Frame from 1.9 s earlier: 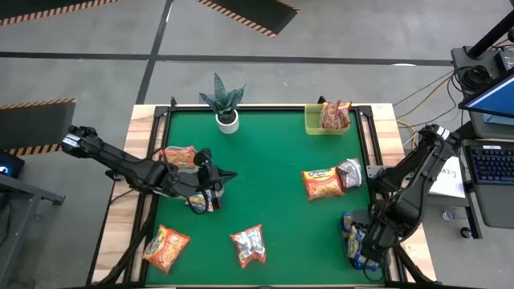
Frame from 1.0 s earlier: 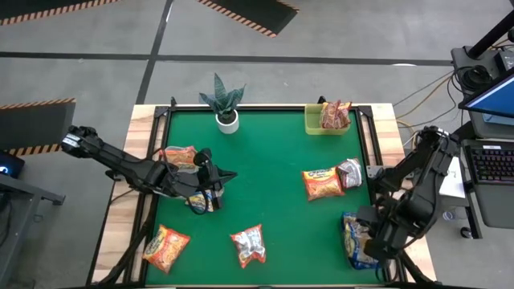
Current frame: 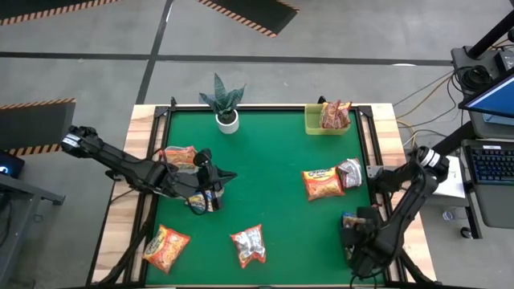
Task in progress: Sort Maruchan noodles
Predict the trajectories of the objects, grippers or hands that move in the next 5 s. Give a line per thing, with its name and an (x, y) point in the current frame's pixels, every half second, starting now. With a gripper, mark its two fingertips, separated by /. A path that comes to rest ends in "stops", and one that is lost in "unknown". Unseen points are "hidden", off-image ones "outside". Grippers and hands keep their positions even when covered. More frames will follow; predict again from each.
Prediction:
orange Maruchan noodle packet: (322, 183) (322, 183) (322, 183) (322, 183) (322, 183) (322, 183) (322, 183) (322, 183) (322, 183) (318, 185) (312, 187)
robot's left gripper: (237, 175)/(237, 175) (237, 175)/(237, 175) (237, 175)/(237, 175) (237, 175)/(237, 175) (237, 175)/(237, 175) (237, 175)/(237, 175) (237, 175)/(237, 175) (237, 175)/(237, 175) (245, 180)/(245, 180) (252, 184)/(252, 184) (252, 181)/(252, 181)
robot's right gripper: (363, 235)/(363, 234) (363, 233)/(363, 233) (369, 253)/(369, 252) (368, 257)/(368, 257) (371, 244)/(371, 244) (371, 246)/(371, 246) (344, 220)/(344, 220) (330, 183)/(331, 183) (322, 189)/(322, 189) (299, 181)/(299, 180) (314, 183)/(314, 183)

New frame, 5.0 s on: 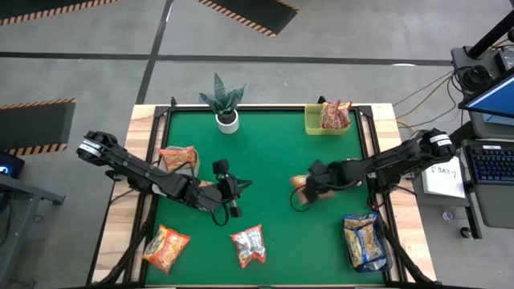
orange Maruchan noodle packet: (312, 187) (288, 187) (264, 187) (250, 187) (250, 187) (250, 187) (250, 187) (249, 186) (247, 186) (245, 189) (244, 193)
robot's left gripper: (252, 181)/(252, 181) (246, 192)/(246, 192) (235, 215)/(235, 215) (237, 193)/(237, 193) (239, 198)/(239, 198) (241, 199)/(241, 199) (239, 196)/(239, 196) (238, 193)/(238, 193) (238, 191)/(238, 191) (238, 192)/(238, 192) (231, 184)/(231, 184)
robot's right gripper: (314, 183)/(314, 183) (275, 179)/(275, 178) (276, 187)/(276, 187) (268, 182)/(270, 180) (265, 167)/(274, 160) (262, 173)/(271, 165) (252, 177)/(259, 169) (250, 183)/(255, 176) (248, 184)/(252, 179) (249, 181)/(250, 179) (247, 181)/(247, 180)

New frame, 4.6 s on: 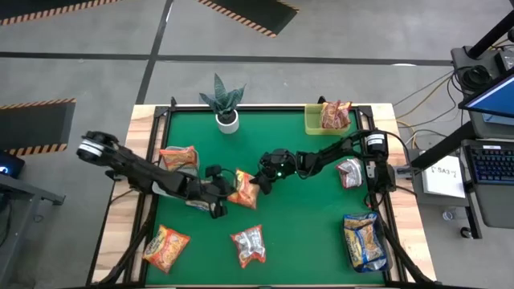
orange Maruchan noodle packet: (244, 189) (244, 194) (243, 198) (243, 202) (243, 203) (244, 204) (242, 199) (233, 181) (183, 150) (177, 170) (178, 174)
robot's left gripper: (236, 190)/(236, 190) (231, 185)/(231, 187) (225, 174)/(231, 183) (234, 183)/(238, 195) (240, 189)/(243, 201) (242, 195)/(243, 198) (243, 194)/(243, 197) (231, 175)/(231, 178) (187, 146)/(189, 148) (181, 164)/(183, 166) (180, 169)/(181, 171)
robot's right gripper: (249, 181)/(250, 179) (247, 182)/(247, 182) (245, 186)/(245, 186) (244, 191)/(244, 191) (244, 191)/(244, 191) (245, 192)/(245, 191) (252, 185)/(252, 177) (263, 161)/(264, 153) stops

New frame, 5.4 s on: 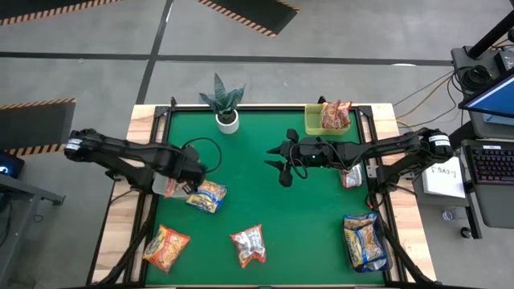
orange Maruchan noodle packet: (179, 177) (181, 179) (182, 178) (184, 175) (184, 173) (183, 173) (183, 172) (183, 171) (182, 170) (183, 167) (183, 164)
robot's left gripper: (182, 169)/(184, 171) (184, 173)/(185, 175) (187, 173)/(188, 175) (190, 168)/(192, 171) (191, 163)/(198, 168) (190, 166)/(196, 170) (193, 167)/(196, 169) (195, 165)/(202, 169) (179, 169)/(187, 177) (176, 165)/(184, 171) (213, 196)/(214, 203)
robot's right gripper: (265, 161)/(267, 153) (265, 161)/(267, 153) (265, 161)/(267, 153) (265, 160)/(267, 153) (265, 160)/(267, 153) (265, 160)/(267, 153) (265, 160)/(267, 153) (265, 161)/(267, 153) (266, 161)/(267, 153) (266, 162)/(268, 154) (271, 173)/(272, 166)

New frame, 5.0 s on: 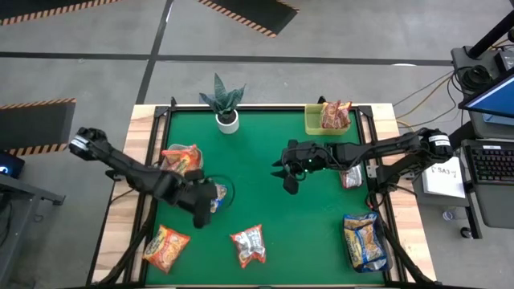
blue Maruchan noodle packet: (206, 196) (206, 196) (212, 197) (220, 198) (227, 198) (231, 194) (231, 193) (230, 193) (229, 193) (228, 193) (236, 191)
robot's left gripper: (213, 196)/(214, 203) (216, 195)/(217, 200) (233, 192)/(234, 196) (234, 193)/(234, 197) (216, 202)/(216, 206) (228, 196)/(228, 200) (220, 198)/(220, 202) (219, 198)/(220, 202) (220, 197)/(220, 201) (221, 195)/(221, 199) (227, 198)/(227, 202)
robot's right gripper: (271, 173)/(272, 166) (276, 183)/(277, 176) (278, 184)/(279, 177) (281, 185)/(283, 180) (259, 189)/(264, 182) (245, 187)/(251, 181) (245, 186)/(251, 178) (238, 190)/(244, 182) (228, 196)/(232, 188) (228, 194)/(230, 190) (237, 191)/(237, 190)

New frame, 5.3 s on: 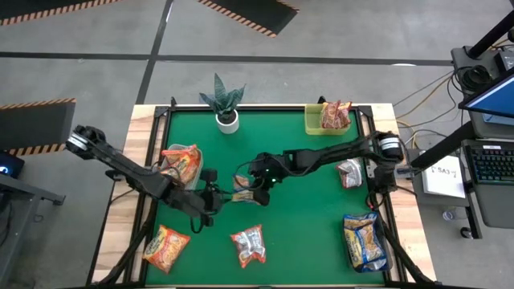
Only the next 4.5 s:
blue Maruchan noodle packet: (247, 189) (284, 204) (345, 232) (363, 243) (365, 242) (365, 238) stops
robot's left gripper: (231, 194)/(231, 198) (228, 177)/(228, 181) stops
robot's right gripper: (248, 189)/(248, 188) (281, 199)/(281, 198) (348, 233)/(348, 233) (362, 237)/(362, 236) (365, 232)/(368, 229) (376, 229)/(380, 223) (380, 224)/(380, 224) (367, 224)/(367, 224) (371, 227)/(371, 227) (341, 200)/(343, 199)

